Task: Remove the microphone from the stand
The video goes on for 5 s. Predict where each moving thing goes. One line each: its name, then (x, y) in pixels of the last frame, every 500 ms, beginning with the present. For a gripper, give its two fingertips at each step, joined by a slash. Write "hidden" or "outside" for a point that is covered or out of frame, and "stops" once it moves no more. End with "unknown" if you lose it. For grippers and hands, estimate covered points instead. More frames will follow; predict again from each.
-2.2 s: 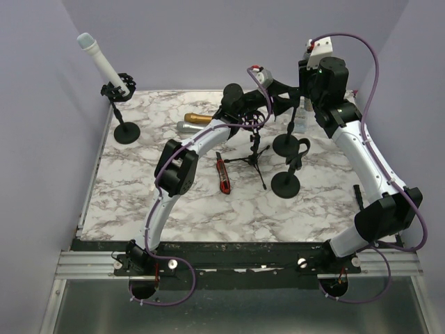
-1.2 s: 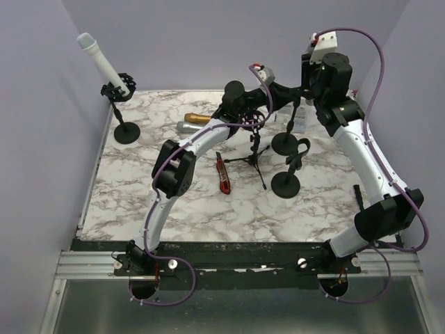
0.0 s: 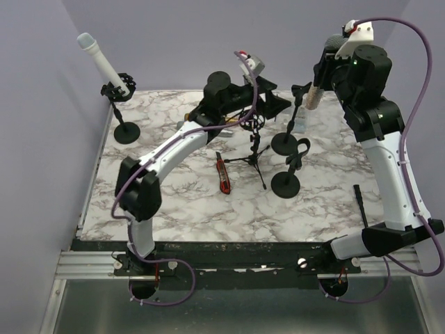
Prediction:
glittery microphone: (324, 71) (283, 109) (246, 144) (229, 159) (222, 168) (220, 173) (212, 170) (192, 157) (195, 143) (198, 138) (200, 132)
robot's left gripper: (277, 87)/(290, 102) (241, 126)/(255, 137) (209, 160)/(223, 171) (207, 173)/(221, 179) (215, 182)/(226, 186) (221, 178)/(228, 180) (217, 178)/(223, 179) (194, 164)/(199, 159) (196, 149)/(197, 142) (202, 143)/(201, 134) (208, 149)/(206, 128)
robot's right gripper: (316, 66)/(329, 66) (278, 107)/(286, 106) (233, 144)/(239, 142) (221, 159)/(226, 157) (214, 165)/(218, 163) (214, 169)/(218, 167) (218, 159)/(233, 155) (248, 142)/(269, 139) (271, 140)/(294, 137) (279, 139)/(303, 137) (285, 133)/(311, 133)

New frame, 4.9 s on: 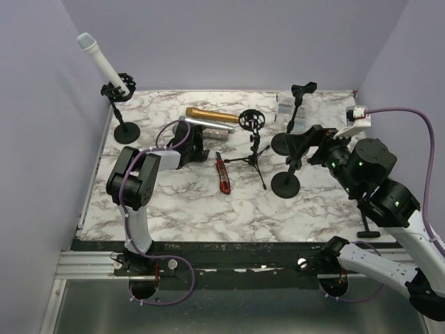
gold microphone: (212, 115) (215, 106) (219, 97) stops
silver microphone: (206, 125) (207, 119) (209, 116) (210, 113) (211, 110) (214, 106) (216, 104) stops
black round-base stand with clip: (292, 120) (292, 120) (292, 120) (292, 120) (292, 120) (292, 120) (291, 122) (289, 129) stops
robot's left gripper: (208, 149)/(205, 128) (205, 152)/(204, 130) (187, 121)/(196, 108) (181, 116)/(199, 114) (189, 120)/(206, 118) (191, 119)/(207, 119) (192, 119)/(207, 118) (193, 119)/(208, 118) (192, 119)/(208, 118) (160, 111)/(184, 104) (98, 93)/(121, 75)
robot's right gripper: (285, 134)/(311, 133) (299, 127)/(330, 131) (311, 123)/(339, 133) (320, 109)/(341, 123) (305, 93)/(318, 105) (302, 91)/(312, 103) (300, 99)/(309, 108) (294, 118)/(304, 127) (301, 117)/(316, 126) (285, 133)/(301, 133) (287, 137)/(304, 135)

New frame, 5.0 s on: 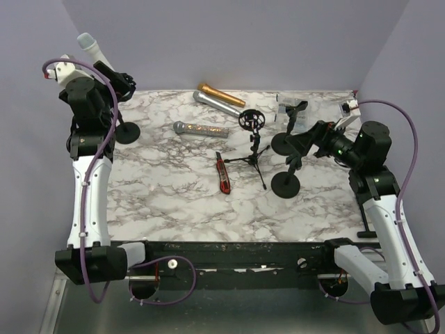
white microphone: (104, 64) (104, 64) (101, 57) (100, 48) (134, 94) (174, 148) (192, 147) (197, 141) (199, 140) stops
robot's left gripper: (96, 92)/(119, 74) (93, 75)/(112, 62) (99, 61)/(104, 58) (88, 38)/(95, 34) (133, 107)/(137, 102) (171, 153)/(171, 147) (185, 147)/(184, 141) (192, 141)/(191, 136) (194, 145)/(192, 134) (195, 152)/(194, 138) (178, 139)/(185, 127)
robot's right gripper: (287, 138)/(304, 135) (283, 142)/(300, 139) (282, 142)/(299, 139) (282, 142)/(299, 139) (283, 141)/(301, 139) (284, 142)/(302, 140) (286, 144)/(304, 142) stops

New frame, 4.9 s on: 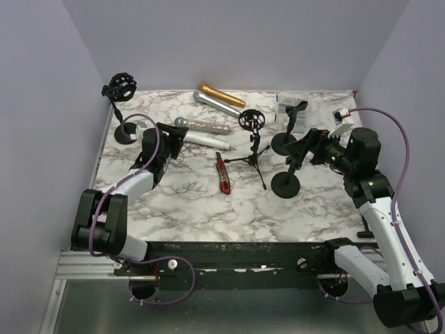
black round-base stand with shock mount: (122, 109) (122, 109) (122, 109) (122, 109) (122, 109) (122, 110) (125, 114) stops
robot's left gripper: (182, 142)/(187, 129) (125, 121)/(138, 108) (104, 111)/(105, 93) (99, 103)/(95, 83) (105, 101)/(103, 87) (105, 99)/(103, 88) (110, 111)/(109, 101) (113, 119)/(112, 105) (120, 114)/(124, 97) (143, 106)/(161, 100) (148, 120)/(170, 134)
robot's right gripper: (286, 146)/(304, 144) (284, 145)/(302, 143) (284, 145)/(302, 143) (283, 143)/(301, 142) (282, 142)/(300, 140) (282, 141)/(300, 139) (281, 140)/(299, 138) (281, 140)/(299, 138) (282, 138)/(300, 137) (298, 120)/(318, 124) (335, 120)/(356, 123)

